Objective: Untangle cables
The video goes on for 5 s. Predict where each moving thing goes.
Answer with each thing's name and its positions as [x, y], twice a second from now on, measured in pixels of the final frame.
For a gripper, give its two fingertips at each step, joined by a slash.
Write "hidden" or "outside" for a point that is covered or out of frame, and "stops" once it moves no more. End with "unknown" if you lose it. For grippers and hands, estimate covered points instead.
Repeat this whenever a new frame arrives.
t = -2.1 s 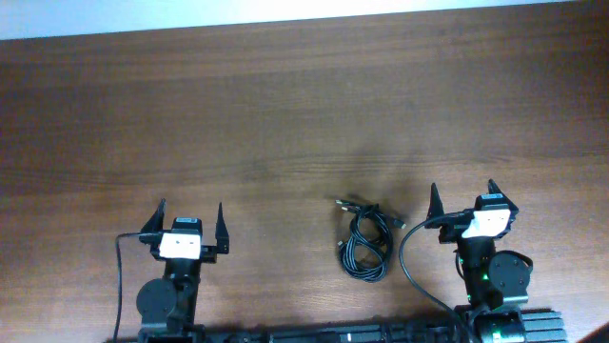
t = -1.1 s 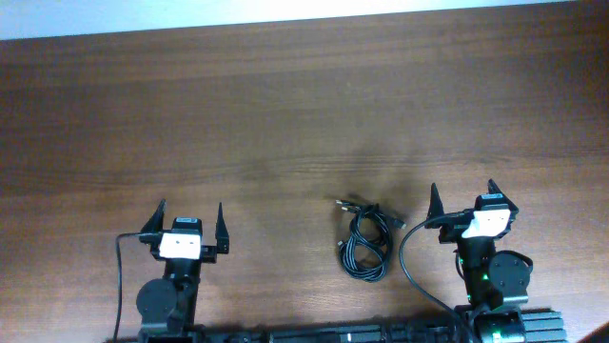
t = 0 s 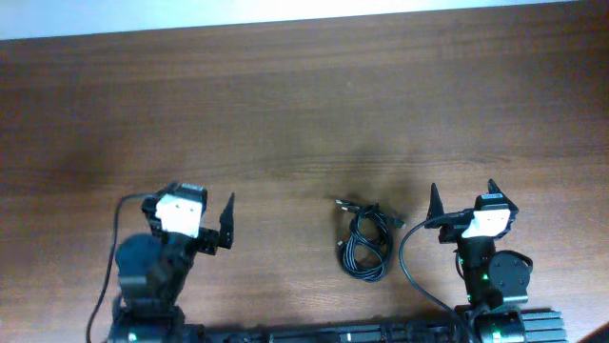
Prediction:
tangled black cables: [367, 240] [367, 240] [367, 240] [371, 218] [376, 196] [380, 173] [382, 153] [384, 133] [386, 133] [378, 127] [359, 118]
robot's left gripper: [178, 182]/[231, 195] [270, 187]/[306, 217] [302, 198]/[337, 224] [345, 221]/[381, 236] [359, 229]/[369, 233] [365, 171]/[365, 172] [322, 83]/[323, 84] [363, 118]/[363, 118] [375, 137]/[375, 138] [348, 107]/[348, 107] [342, 106]/[343, 106]
robot's right gripper: [435, 185]/[487, 181] [435, 185]/[487, 181] [435, 185]/[487, 181] [435, 185]/[487, 181] [435, 185]/[487, 181] [435, 185]/[487, 181] [423, 185]/[475, 167] [389, 178]/[428, 141] [400, 167]/[408, 157] [402, 163]/[403, 163] [427, 145]/[427, 145]

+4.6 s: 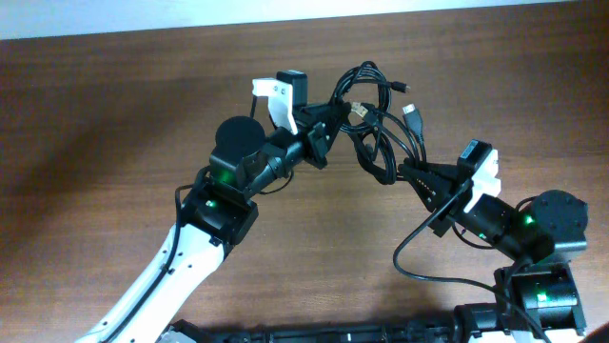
tangled black cables: [374, 122] [356, 117] [363, 117] [409, 124] [369, 129] [368, 151] [366, 168] [366, 167] [365, 166] [347, 145] [363, 175]
robot's left gripper: [345, 104]/[346, 105] [342, 106]/[343, 107] [344, 98]/[344, 98] [391, 117]/[391, 118] [353, 116]/[353, 116] [344, 143]/[344, 143] [358, 161]/[358, 162] [364, 166]/[364, 166] [358, 165]/[359, 166] [329, 138]/[330, 138] [352, 171]/[352, 172]
robot's right gripper: [403, 163]/[403, 163] [431, 144]/[431, 144] [399, 159]/[434, 136] [404, 157]/[407, 154] [406, 154]/[406, 154] [400, 160]/[433, 138] [407, 149]/[454, 111] [401, 122]/[450, 78] [425, 111]/[483, 88] [376, 183]/[405, 136] [390, 162]/[431, 128]

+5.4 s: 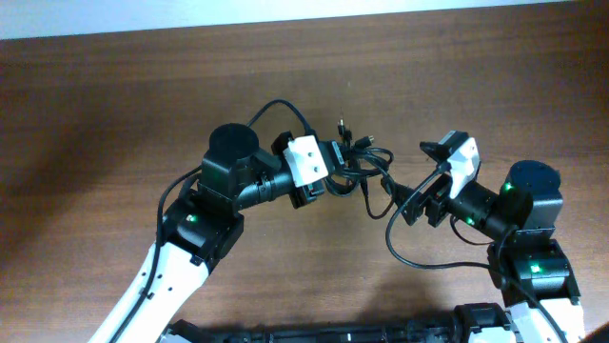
tangled black cables: [360, 169] [365, 175] [374, 169] [394, 133] [405, 124] [410, 131] [406, 144] [403, 143] [400, 142] [402, 135] [409, 119]
robot's left gripper: [348, 153]/[349, 154] [357, 166]/[357, 167] [346, 128]/[365, 188] [309, 103]/[344, 129] [357, 108]/[380, 123] [389, 121]/[406, 128] [395, 120]/[397, 121] [401, 126]/[403, 129] [380, 119]/[382, 121] [393, 129]/[395, 131] [369, 109]/[401, 135]
robot's right gripper: [383, 180]/[419, 146] [381, 172]/[413, 130] [396, 148]/[397, 148] [424, 111]/[424, 111] [438, 100]/[438, 100] [435, 104]/[435, 104] [416, 121]/[416, 121] [400, 143]/[411, 131] [411, 127]/[426, 114] [412, 125]/[427, 112] [432, 105]/[432, 105]

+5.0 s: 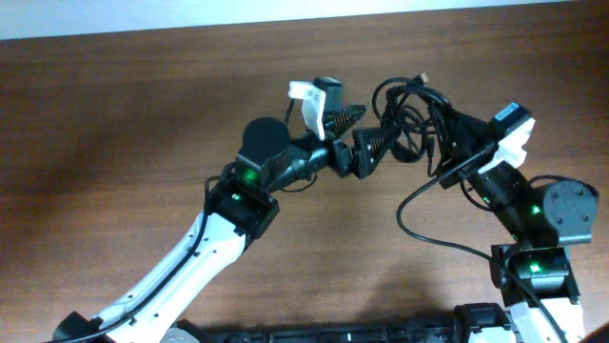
tangled black cables: [409, 119] [405, 129] [408, 126] [407, 125] [399, 124] [410, 132] [395, 144] [381, 156] [370, 145] [365, 125] [391, 172]
robot's left gripper: [369, 109]/[401, 135] [385, 119]/[386, 119] [396, 120]/[403, 121] [400, 119]/[400, 119] [383, 111]/[383, 111] [411, 146]/[411, 146] [389, 117]/[405, 136] [361, 124]/[369, 154] [347, 134]/[347, 134] [305, 94]/[309, 89] [325, 113]/[336, 161]
robot's right gripper: [432, 105]/[432, 105] [418, 116]/[418, 116] [417, 118]/[418, 118] [416, 121]/[416, 121] [406, 133]/[406, 133] [446, 116]/[447, 116] [431, 115]/[431, 114] [404, 136]/[404, 136] [403, 136]/[403, 136] [407, 133]/[407, 133] [409, 130]/[409, 130]

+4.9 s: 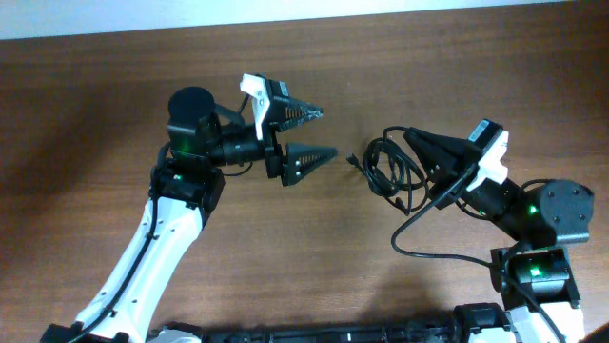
tangled black cables: [392, 170] [387, 179] [383, 166] [385, 158] [383, 169] [379, 177] [379, 177] [378, 177] [382, 180] [378, 180] [369, 165]
robot's left gripper: [322, 112]/[336, 149] [391, 159]/[390, 190] [383, 144]/[384, 146] [350, 101]/[371, 152] [341, 120]/[354, 165] [351, 117]/[371, 141] [290, 125]/[333, 120] [319, 148]/[356, 154] [347, 178]/[379, 181] [368, 200]/[385, 160] [371, 163]/[371, 162]
robot's right gripper: [408, 131]/[408, 130] [396, 149]/[396, 149] [372, 173]/[393, 127] [392, 141]/[392, 140] [399, 152]/[399, 152] [395, 162]/[395, 161] [396, 160]/[396, 160] [394, 173]/[395, 173] [394, 163]/[394, 162] stops

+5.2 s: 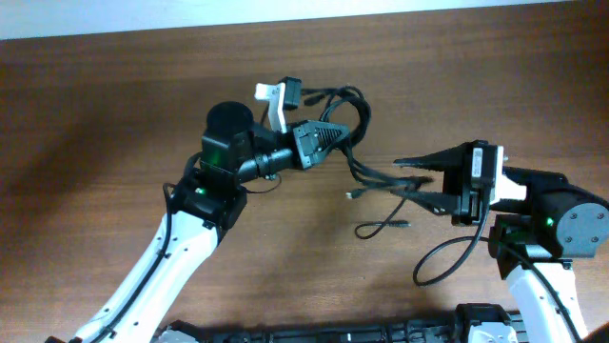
tangled black cables: [365, 155] [335, 152] [347, 158] [379, 179] [395, 176] [401, 138] [378, 113] [325, 105] [297, 94] [289, 100] [330, 173]
robot's left gripper: [348, 132]/[349, 132] [334, 135]/[334, 136] [326, 126]/[327, 126] [380, 159]/[380, 160] [392, 209]/[391, 210] [345, 171]/[345, 172] [272, 129]/[272, 129] [252, 90]/[252, 90] [237, 70]/[237, 70] [263, 78]/[267, 80] [229, 102]/[275, 115]
robot's right gripper: [393, 185]/[395, 164] [392, 153]/[398, 114] [414, 128]/[458, 112] [399, 160]/[443, 105] [422, 126]/[482, 84] [471, 88]/[547, 71] [514, 79]/[593, 83] [432, 131]/[491, 105] [398, 167]/[439, 117] [397, 178]/[434, 119] [405, 160]/[448, 116]

